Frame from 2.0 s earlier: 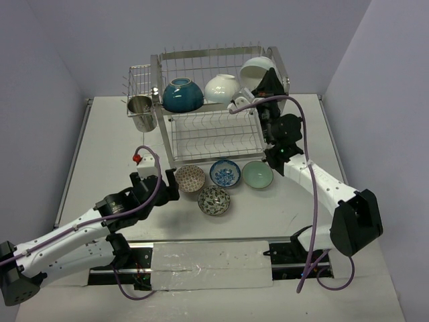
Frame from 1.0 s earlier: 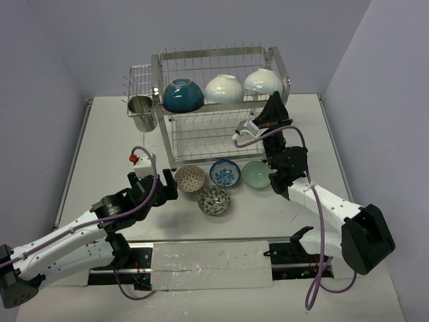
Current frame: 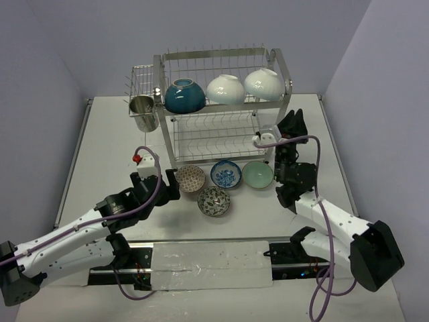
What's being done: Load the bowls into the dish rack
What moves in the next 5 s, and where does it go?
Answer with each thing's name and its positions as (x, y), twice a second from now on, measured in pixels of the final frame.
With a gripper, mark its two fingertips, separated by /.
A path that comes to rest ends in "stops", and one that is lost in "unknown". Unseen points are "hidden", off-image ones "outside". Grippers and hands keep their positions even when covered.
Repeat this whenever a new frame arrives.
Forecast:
brown lattice-patterned bowl: (190, 179) (190, 179) (192, 178) (196, 177) (196, 176) (196, 176) (196, 176) (196, 176) (195, 176) (194, 170) (193, 152)
robot's left gripper: (155, 186)/(178, 183) (156, 192)/(179, 186) (161, 196)/(177, 190) (165, 188)/(180, 182) (155, 185)/(176, 176) (137, 182)/(160, 176) (129, 174)/(153, 169) (128, 170)/(153, 165) stops
robot's right gripper: (292, 110)/(300, 109) (286, 126)/(310, 128) (267, 160)/(286, 165) (260, 166)/(276, 169) (223, 186)/(239, 178) (183, 188)/(193, 176) (180, 188)/(185, 183) (184, 184)/(185, 184) (183, 186)/(185, 184) (184, 183)/(185, 182) (186, 155)/(187, 155)

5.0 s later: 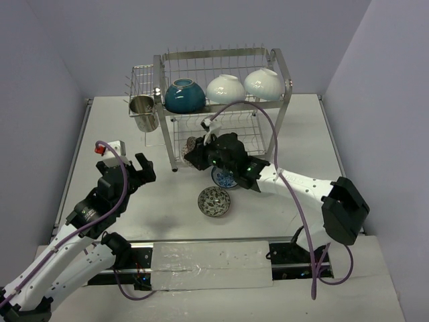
brown lattice-patterned bowl: (193, 152) (189, 153) (189, 148) (189, 143) (184, 138) (180, 136) (180, 136) (180, 136) (181, 137) (182, 139) (183, 140)
robot's right gripper: (185, 156)/(186, 155) (183, 157)/(183, 156) (185, 147)/(185, 147) (187, 144)/(187, 144) (180, 135)/(181, 135) (177, 135)/(178, 135) (178, 134)/(179, 134) (178, 133)/(178, 133) (178, 132)/(179, 132) (181, 135)/(181, 136) (182, 137)/(182, 137)

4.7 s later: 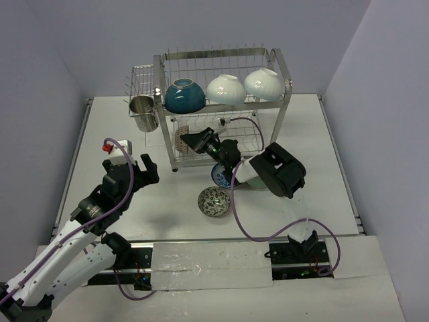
robot's right gripper: (181, 136)/(181, 136) (182, 137)/(182, 137) (183, 137)/(183, 137) (183, 138)/(184, 138) (183, 139)/(186, 140) (183, 137)/(189, 137) (187, 144)/(193, 143) (180, 169)/(187, 166) (185, 195)/(195, 188) (199, 214)/(210, 205) (202, 213)/(205, 210)

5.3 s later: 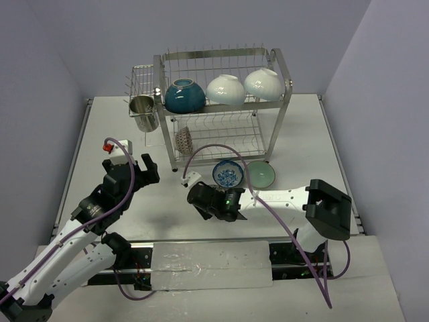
pink bowl with black floral interior: (213, 200) (203, 183) (196, 181) (192, 169) (192, 152) (195, 141) (196, 135) (197, 139) stops
robot's right gripper: (201, 208)/(202, 207) (195, 189)/(195, 188) (191, 182)/(192, 182) (188, 169)/(188, 169) (192, 148)/(193, 148) (196, 136)/(197, 136) (198, 130)/(198, 130) (199, 131)/(200, 132) stops

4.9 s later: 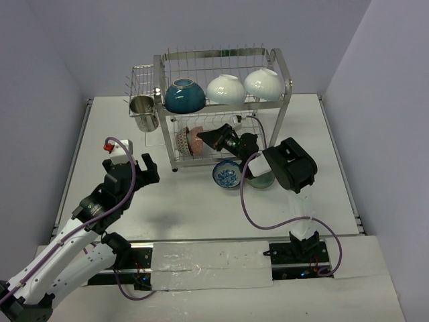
blue and white floral bowl: (228, 174) (228, 174) (228, 174) (228, 174) hidden hidden hidden (227, 174) (217, 173) (204, 172) (195, 166)
robot's right gripper: (198, 134)/(198, 134) (198, 131)/(199, 133) (199, 134)/(202, 135) (198, 150)/(201, 150) (197, 172)/(203, 169) (210, 188)/(219, 183) (211, 183)/(220, 177) (214, 183)/(217, 181) (210, 179)/(211, 178) (192, 175)/(193, 175) (192, 162)/(192, 162)

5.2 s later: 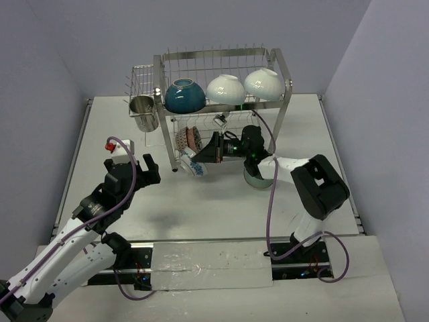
blue and white floral bowl: (193, 163) (194, 149) (195, 134) (200, 135) (205, 138) (206, 138) (205, 138) stops
robot's right gripper: (192, 158)/(192, 158) (195, 140)/(195, 140) (197, 127)/(197, 127) (204, 120)/(204, 120) (207, 129)/(207, 130) (208, 130)/(208, 130) (207, 129)/(207, 129) (206, 131)/(206, 131) (205, 132)/(206, 132) (203, 132)/(205, 133) (204, 125)/(206, 126)

